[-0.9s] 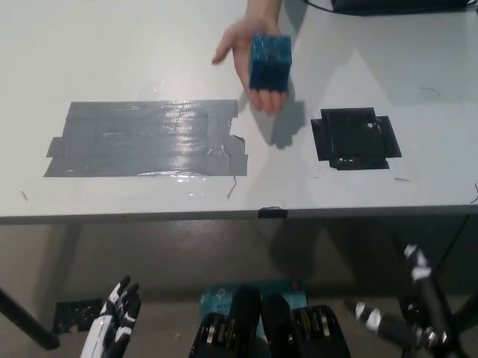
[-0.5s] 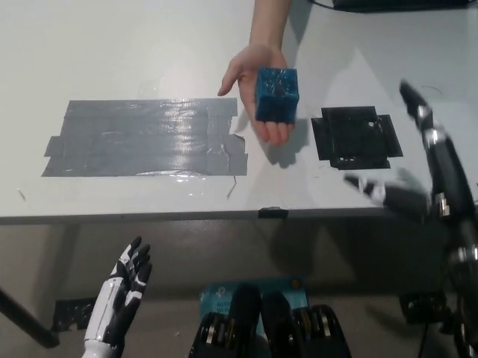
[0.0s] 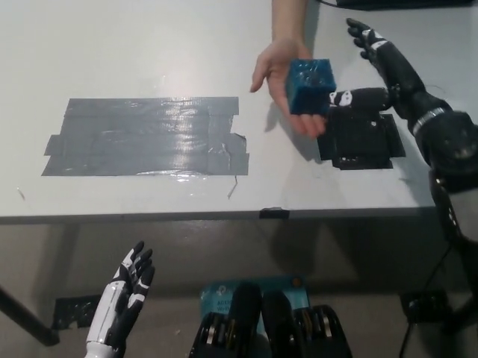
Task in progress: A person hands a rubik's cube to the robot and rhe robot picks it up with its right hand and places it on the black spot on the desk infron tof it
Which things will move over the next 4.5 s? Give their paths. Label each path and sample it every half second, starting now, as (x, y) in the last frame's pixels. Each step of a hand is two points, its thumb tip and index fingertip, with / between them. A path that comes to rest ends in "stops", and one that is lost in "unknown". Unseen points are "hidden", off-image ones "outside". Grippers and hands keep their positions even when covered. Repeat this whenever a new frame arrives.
blue cube: (310, 87) (311, 80) (305, 87) (320, 91) (347, 56) (376, 40) (359, 116) (351, 123) (351, 123) (345, 124)
human hand: (252, 90)/(300, 132) (262, 81)/(300, 129) (265, 87)/(288, 125) (281, 91)/(306, 128) (292, 64)/(317, 101) outside outside outside outside outside
left robot hand: (152, 267)/(142, 242) (157, 264)/(149, 239) (157, 259)/(149, 233) (157, 256)/(148, 230) (157, 256)/(148, 230) (156, 256)/(147, 230) (156, 252)/(147, 227) (155, 251)/(147, 225) (152, 247)/(148, 222) (146, 262)/(149, 238)
right robot hand: (317, 100)/(348, 21) (291, 89)/(308, 28) (284, 90)/(302, 53) (299, 91)/(311, 50) (330, 48)/(347, 6) (364, 26)/(400, 1) (344, 105)/(357, 70) (311, 98)/(335, 34) (323, 119)/(357, 21) (324, 233)/(367, 142)

